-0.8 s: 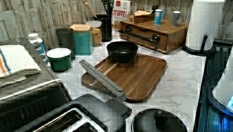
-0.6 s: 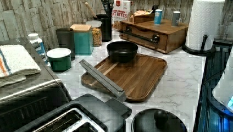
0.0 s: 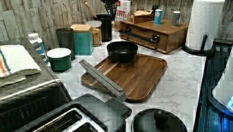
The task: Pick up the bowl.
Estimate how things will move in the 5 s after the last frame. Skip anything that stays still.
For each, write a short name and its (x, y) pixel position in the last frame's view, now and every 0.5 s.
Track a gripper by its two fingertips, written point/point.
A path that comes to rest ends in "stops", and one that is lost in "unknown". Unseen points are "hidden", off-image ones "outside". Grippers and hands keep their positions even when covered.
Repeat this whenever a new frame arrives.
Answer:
black bowl: (122, 51) (122, 51) (122, 51) (122, 51) (122, 51) (122, 51) (122, 51) (121, 51) (119, 50) (118, 48) (119, 47)
black robot gripper: (111, 20)/(114, 19) (120, 25)/(130, 24) (126, 28)/(145, 27) (124, 35)/(142, 35) (125, 43)/(142, 44) (125, 48)/(143, 50) (126, 51)/(143, 52) (129, 53)/(140, 54) (131, 51)/(135, 52) (131, 48)/(134, 49) (133, 47)/(135, 48)

